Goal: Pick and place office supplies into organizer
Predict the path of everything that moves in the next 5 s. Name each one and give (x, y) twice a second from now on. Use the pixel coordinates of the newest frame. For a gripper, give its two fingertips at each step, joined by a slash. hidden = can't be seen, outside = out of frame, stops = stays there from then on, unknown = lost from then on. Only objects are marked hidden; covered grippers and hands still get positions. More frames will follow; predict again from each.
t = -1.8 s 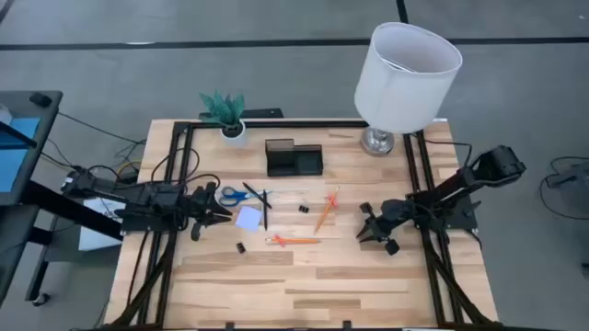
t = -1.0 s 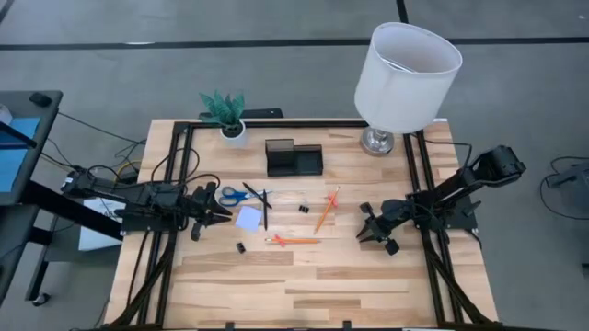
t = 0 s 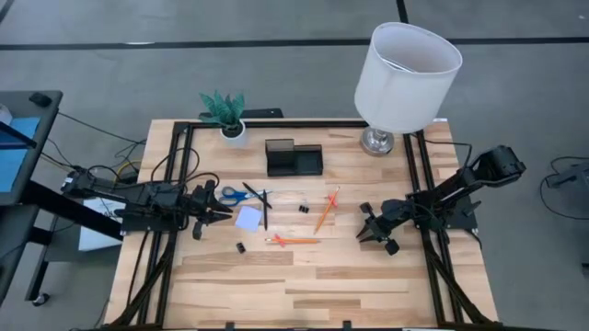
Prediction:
robot's left gripper: (233, 212)/(232, 216) (233, 212)/(232, 216) (233, 211)/(232, 215) (232, 193)/(231, 197) (229, 206)/(227, 210) (226, 206)/(224, 211) (216, 198)/(216, 203) (215, 198)/(215, 203) (215, 198)/(216, 203) (214, 197)/(215, 202) (208, 195)/(210, 199)
robot's right gripper: (359, 241)/(357, 237) (359, 241)/(357, 237) (359, 241)/(357, 237) (359, 241)/(357, 237) (359, 241)/(357, 237) (359, 241)/(357, 237) (352, 239)/(350, 236) (334, 239)/(332, 235) (331, 227)/(329, 223) (334, 199)/(333, 195) (341, 177)/(340, 173)

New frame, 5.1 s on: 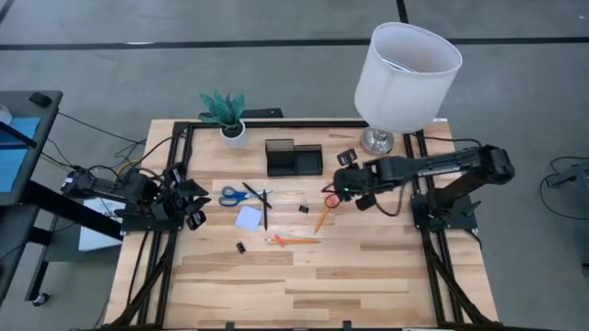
robot's right gripper: (345, 180)/(344, 176) (349, 192)/(346, 189) (343, 193)/(340, 190) stops

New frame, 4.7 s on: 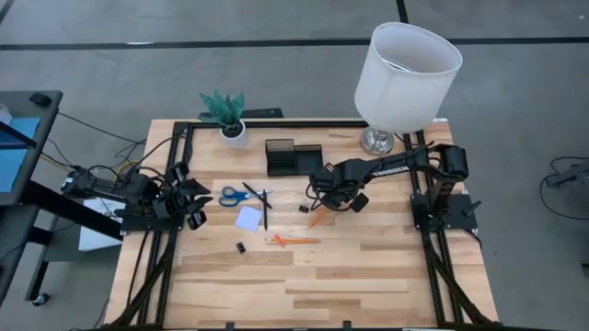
orange pencil: (327, 209) (327, 209) (327, 209) (327, 209) (326, 209) (325, 208) (324, 207) (323, 203) (320, 189) (311, 165) (303, 137)
robot's right gripper: (342, 192)/(336, 187) (342, 193)/(336, 188) (342, 193)/(336, 188) (341, 192)/(337, 189) (340, 191)/(339, 190) (339, 190)/(339, 190) (340, 190)/(340, 190) (342, 187)/(341, 187) (341, 172)/(341, 172) (333, 146)/(333, 146) (325, 113)/(325, 113)

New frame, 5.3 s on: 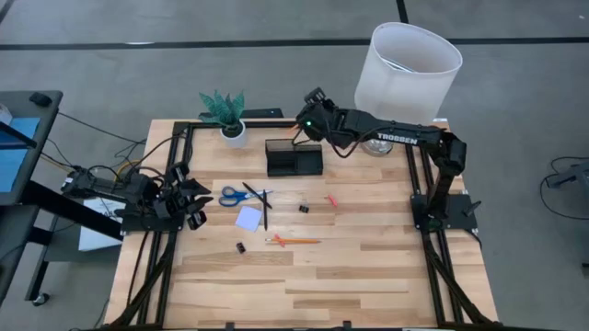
orange pencil: (303, 124) hidden hidden hidden (285, 140) hidden hidden hidden hidden (286, 146) (286, 146)
robot's left gripper: (211, 193)/(212, 198) (212, 192)/(213, 197) (212, 192)/(214, 197) (212, 192)/(214, 197) (213, 192)/(215, 197) (213, 192)/(215, 197) (213, 192)/(214, 197) (213, 192)/(215, 197) (214, 192)/(216, 196) (215, 185)/(217, 190) (234, 183)/(235, 188)
robot's right gripper: (324, 102)/(324, 102) (315, 100)/(315, 100) (306, 107)/(306, 106) (305, 99)/(304, 99) (301, 109)/(301, 109) (307, 111)/(306, 110) (305, 117)/(305, 117) (306, 118)/(303, 116) (301, 113)/(299, 110) (310, 131)/(311, 126) (329, 161)/(329, 156)

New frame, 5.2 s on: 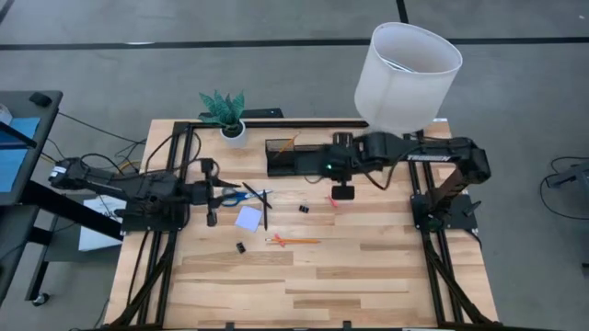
robot's left gripper: (243, 187)/(243, 192) (252, 198)/(252, 203) (258, 216)/(257, 221) (260, 222)/(259, 232) (263, 234)/(261, 244) (262, 234)/(260, 244) (262, 236)/(260, 246) (266, 234)/(264, 243) stops
robot's right gripper: (331, 172)/(330, 167) (335, 197)/(335, 192) (334, 209)/(334, 205) (336, 216)/(337, 212) (343, 209)/(344, 205) (344, 201)/(345, 197) stops

